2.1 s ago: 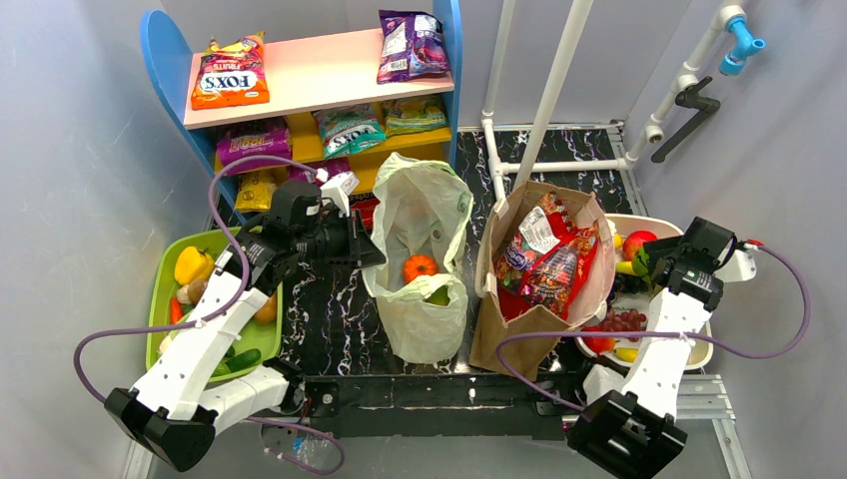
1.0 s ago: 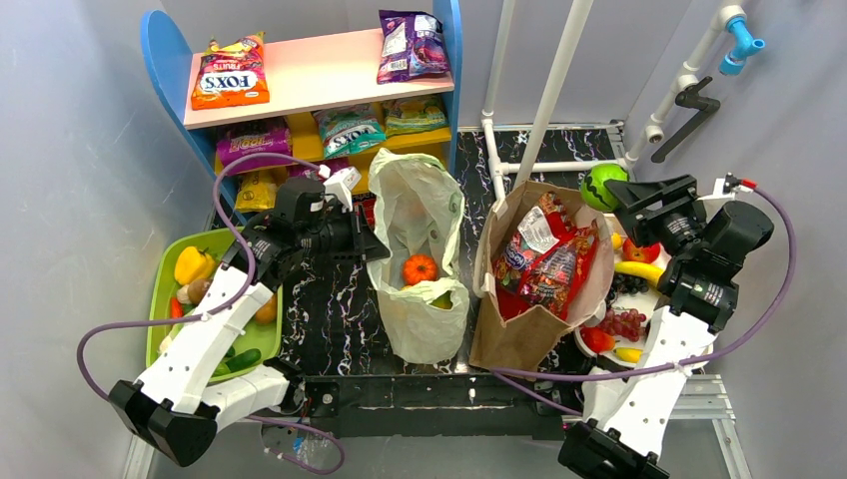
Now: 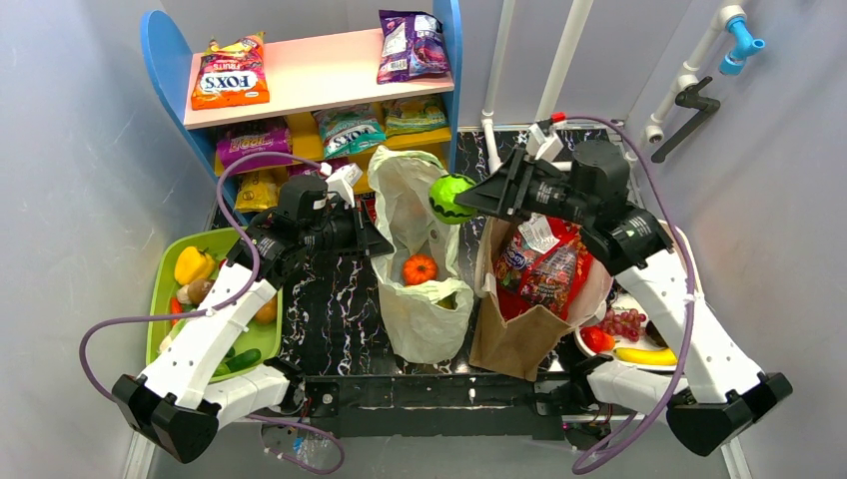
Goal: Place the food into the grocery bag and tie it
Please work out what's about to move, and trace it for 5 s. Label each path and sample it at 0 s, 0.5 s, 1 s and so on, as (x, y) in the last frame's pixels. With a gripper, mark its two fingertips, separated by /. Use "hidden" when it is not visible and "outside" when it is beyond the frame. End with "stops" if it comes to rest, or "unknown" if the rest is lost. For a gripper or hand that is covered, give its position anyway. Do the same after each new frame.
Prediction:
small green striped watermelon: (453, 198) (429, 237) (409, 256) (396, 249) (395, 250) (388, 255) hidden hidden (343, 269) stops
pale green plastic grocery bag: (420, 257) (419, 256) (418, 256) (418, 257) (417, 258) (413, 256) (398, 249) (384, 257) (373, 264) (367, 265) (363, 266)
small orange pumpkin: (420, 270) (421, 271) (422, 271) (422, 270) (422, 271) (419, 271) (394, 266) (382, 265) stops
dark green fruit: (443, 299) (443, 299) (443, 299) (443, 298) (441, 297) (442, 293) (421, 283) (414, 279) stops
robot's left gripper: (392, 248)/(393, 248) (391, 248)/(392, 248) (390, 248)/(391, 248) (390, 248)/(391, 248) (389, 250)/(390, 250) (383, 260)/(384, 260) (379, 268)/(380, 268) (341, 266)/(362, 264) (274, 225)/(317, 229) (293, 218)/(324, 231) (320, 223)/(322, 223)
robot's right gripper: (458, 197)/(470, 203) (426, 204)/(446, 210) (416, 215)/(439, 218) (443, 207)/(475, 206) (433, 224)/(466, 224) (442, 219)/(442, 219) (404, 197)/(404, 197) (382, 195)/(382, 195) (380, 197)/(380, 197) (380, 197)/(380, 197) (375, 201)/(389, 193)

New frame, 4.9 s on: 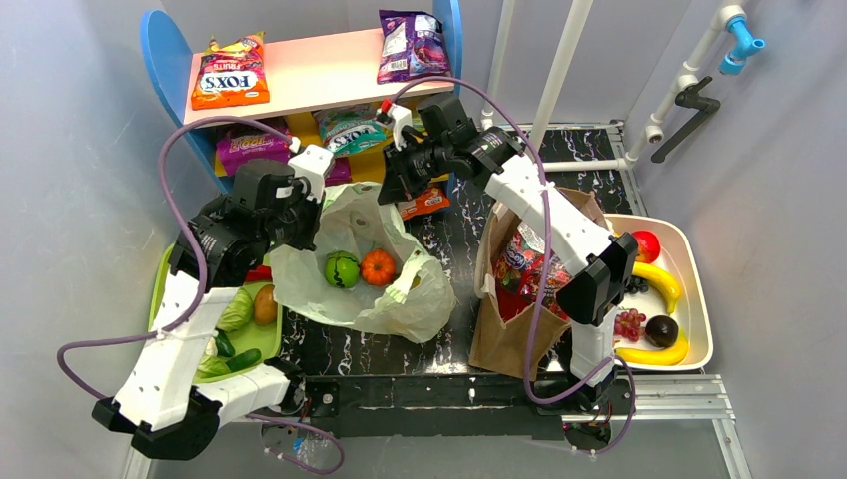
small green striped watermelon: (341, 269) (343, 268) (345, 268) (344, 269) (344, 270) (353, 275) (362, 292) (359, 301) (357, 303) stops
pale green plastic grocery bag: (363, 266) (366, 263) (372, 258) (372, 256) (370, 255) (375, 258) (386, 265) (387, 268) (389, 273) (391, 278) (392, 281)
small orange pumpkin: (379, 266) (380, 266) (383, 265) (382, 265) (381, 267) (379, 272) (377, 279) stops
robot's left gripper: (317, 224)/(319, 224) (348, 200)/(350, 201) (363, 182)/(365, 182) (355, 176)/(357, 176) (350, 172)/(351, 172) (338, 182)/(340, 182) (347, 210)/(348, 210) (361, 218)/(363, 218) (345, 225)/(360, 229) (320, 249)/(330, 255) (355, 266)/(360, 271)
robot's right gripper: (379, 199)/(379, 199) (425, 191)/(458, 191) (428, 220)/(454, 228) (383, 248)/(409, 249) (368, 275)/(370, 275) (405, 210)/(405, 210) (393, 197)/(393, 197) (378, 208)/(378, 208) (385, 231)/(385, 231) (391, 231)/(391, 231) (394, 240)/(394, 240)

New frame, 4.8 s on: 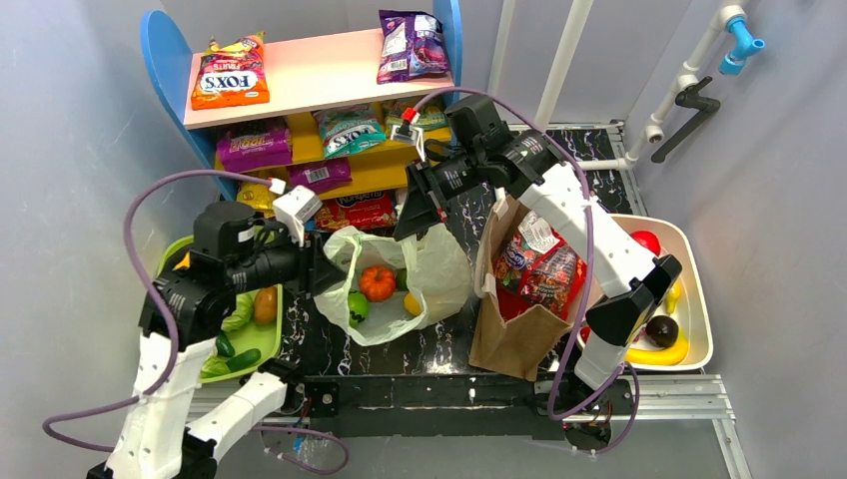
robot's left gripper: (340, 268)/(346, 273) (370, 265)/(378, 276) (385, 250)/(395, 268) (381, 235)/(393, 252) (362, 244)/(369, 251) (371, 244)/(379, 253) (378, 243)/(386, 255) (386, 240)/(393, 251) (386, 227)/(397, 243) (391, 224)/(399, 238) (395, 234)/(396, 236)
robot's right gripper: (393, 235)/(393, 235) (397, 246)/(397, 246) (406, 261)/(406, 261) (408, 266)/(408, 266) (398, 257)/(398, 257) (383, 271)/(383, 271) (380, 269)/(380, 269) (375, 264)/(375, 264) (375, 264)/(375, 264) (373, 260)/(373, 260) (372, 257)/(372, 257)

